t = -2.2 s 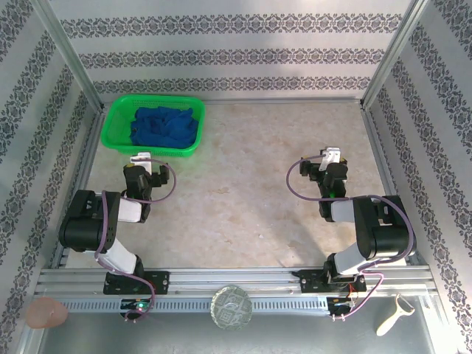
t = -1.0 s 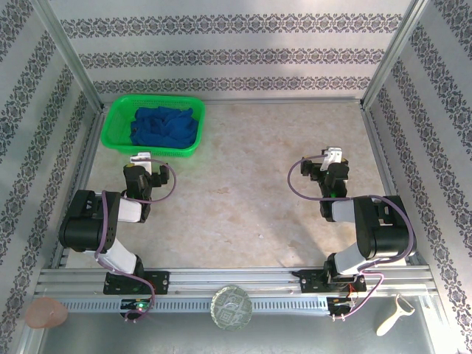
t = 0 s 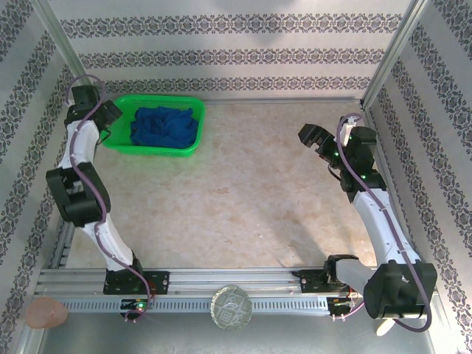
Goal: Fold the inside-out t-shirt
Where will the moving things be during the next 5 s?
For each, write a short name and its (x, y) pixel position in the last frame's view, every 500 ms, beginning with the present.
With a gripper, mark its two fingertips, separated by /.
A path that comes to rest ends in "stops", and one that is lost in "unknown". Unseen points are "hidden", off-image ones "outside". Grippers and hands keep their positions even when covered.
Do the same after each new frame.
green plastic basket: (153, 125) (190, 117) (241, 110) (298, 111) (298, 111) (304, 116) (316, 129) (319, 137) (319, 136) (328, 133) (340, 130)
blue t-shirt: (164, 128) (198, 119) (245, 110) (300, 113) (300, 113) (305, 118) (315, 131) (320, 139) (320, 137) (330, 137) (341, 136)
robot's left gripper: (93, 131)/(112, 113) (105, 131)/(124, 118) (204, 122)/(225, 119) (195, 144)/(218, 139) (193, 157)/(215, 149) (215, 154)/(236, 147) (261, 175)/(280, 167) (278, 152)/(296, 144) (250, 137)/(265, 125) (214, 127)/(229, 114) (202, 143)/(219, 131)
robot's right gripper: (303, 128)/(318, 140) (299, 141)/(318, 152) (302, 146)/(321, 158) (309, 115)/(329, 127) (316, 103)/(335, 113) (321, 125)/(340, 133) (318, 148)/(336, 158) (312, 144)/(330, 157) (279, 149)/(299, 156) (239, 132)/(259, 138) (272, 111)/(287, 124)

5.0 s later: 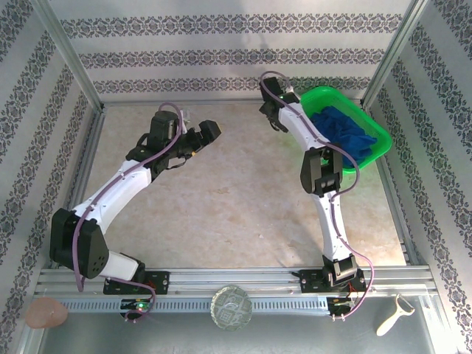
green plastic basket: (340, 130) (344, 129) (347, 129) (353, 128) (358, 128) stops
blue t-shirt: (341, 136) (345, 136) (348, 136) (353, 136) (357, 136) (358, 136) (358, 136) (357, 135) (330, 109) (277, 112) (235, 148)
robot's left gripper: (202, 143)/(219, 131) (200, 147)/(218, 135) (199, 156)/(217, 144) (198, 157)/(216, 144) (199, 157)/(217, 145) (200, 158)/(218, 147) (201, 158)/(219, 148) (203, 155)/(221, 145) (195, 151)/(213, 140) (193, 143)/(210, 133) (189, 129)/(189, 129)
robot's right gripper: (271, 111)/(287, 124) (287, 105)/(301, 118) (273, 95)/(290, 107) (280, 109)/(296, 120) (302, 99)/(316, 111) (296, 76)/(314, 90) (362, 124)/(378, 143) (352, 137)/(358, 144) (342, 85)/(342, 86) (266, 46)/(266, 46) (255, 95)/(255, 96)

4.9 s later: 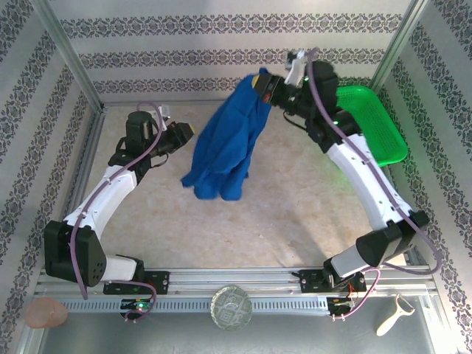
blue t-shirt: (229, 140) (248, 164) (251, 165) (251, 165) (251, 165) (249, 160) (249, 148) (256, 155) (257, 154) (261, 151) (245, 131)
robot's left gripper: (193, 131)/(194, 130) (179, 136)/(188, 127) (151, 151)/(164, 134) (134, 152)/(146, 133) (135, 152)/(145, 133) (142, 156)/(153, 138) (186, 168)/(202, 155) (196, 197)/(215, 185) (194, 205)/(212, 194) (199, 209)/(204, 206) (152, 95)/(152, 95)
robot's right gripper: (255, 80)/(256, 80) (265, 117)/(282, 123) (205, 185)/(222, 176) (190, 186)/(206, 177) (201, 181)/(201, 180) (225, 84)/(226, 84) (274, 62)/(274, 62) (290, 68)/(291, 68) (292, 67)/(292, 67) (296, 67)/(296, 67) (335, 44)/(335, 45)

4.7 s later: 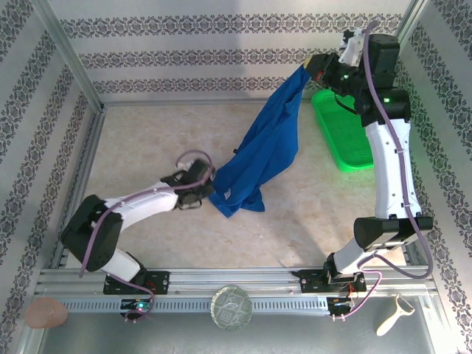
blue t-shirt: (263, 149) (233, 119) (246, 106) (242, 138) (237, 139) (234, 129) (232, 140) (230, 153) (229, 155) (229, 160) (228, 168)
robot's left gripper: (205, 188)/(205, 188) (127, 64)/(127, 64) (96, 36)/(96, 36) (122, 50)/(122, 50) (111, 1)/(111, 1) (127, 94)/(127, 94) (182, 200)/(182, 200) (173, 205)/(192, 198) (177, 148)/(196, 138) (167, 159)/(185, 148) (165, 198)/(180, 183)
robot's right gripper: (307, 63)/(308, 63) (344, 40)/(344, 41) (391, 28)/(391, 28) (351, 23)/(351, 23) (305, 2)/(305, 3) (298, 88)/(299, 88) (303, 180)/(303, 180) (320, 186)/(330, 199) (282, 160)/(292, 168) (282, 168)/(289, 178) (279, 155)/(287, 164)

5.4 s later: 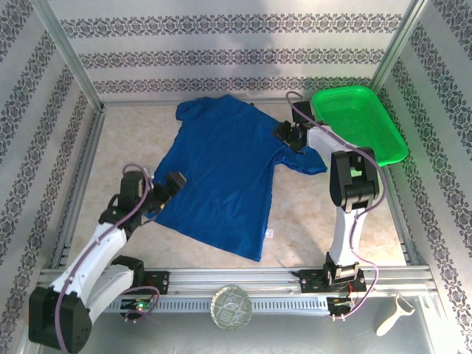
blue t-shirt: (224, 173) (224, 173) (225, 169) (230, 161) stops
robot's left gripper: (169, 197)/(184, 181) (196, 122)/(214, 111) (180, 132)/(197, 120) (173, 138)/(188, 124) (198, 147)/(221, 147) (181, 190)/(206, 192) (184, 191)/(209, 194) (189, 195)/(214, 199) (194, 197)/(218, 202) (194, 198)/(218, 204) (193, 195)/(216, 205)
robot's right gripper: (276, 135)/(286, 143) (247, 164)/(258, 170) (256, 168)/(265, 176) (274, 153)/(283, 160) (267, 176)/(279, 184) (272, 214)/(282, 223) (273, 222)/(281, 229) (270, 220)/(278, 227) (264, 214)/(271, 221) (267, 218)/(269, 221) (261, 201)/(262, 201)

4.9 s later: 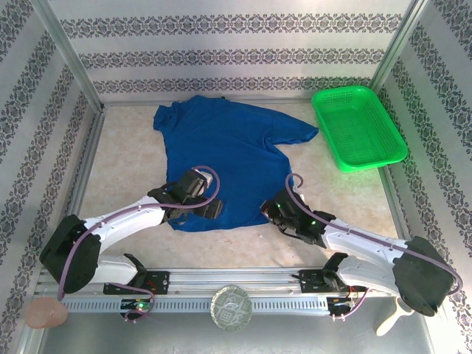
blue t-shirt: (230, 161) (229, 161) (229, 161) (229, 158) (232, 152) (237, 157) (241, 167) (249, 162) (255, 167) stops
robot's left gripper: (193, 196)/(216, 206) (215, 198)/(234, 217) (227, 194)/(242, 208) (240, 183)/(240, 183) (248, 166)/(248, 166) (253, 164)/(253, 164) (265, 155)/(266, 155) (273, 155)/(273, 155) (256, 163)/(257, 163) (291, 172)/(291, 172) (318, 165)/(318, 165)
robot's right gripper: (263, 207)/(263, 208) (260, 189)/(261, 189) (260, 189)/(261, 189) (263, 184)/(268, 190) (238, 209)/(239, 209) (250, 186)/(250, 186) (236, 200)/(237, 200) (234, 171)/(234, 171) (246, 173)/(247, 174) (236, 158)/(237, 160) (230, 144)/(238, 159)

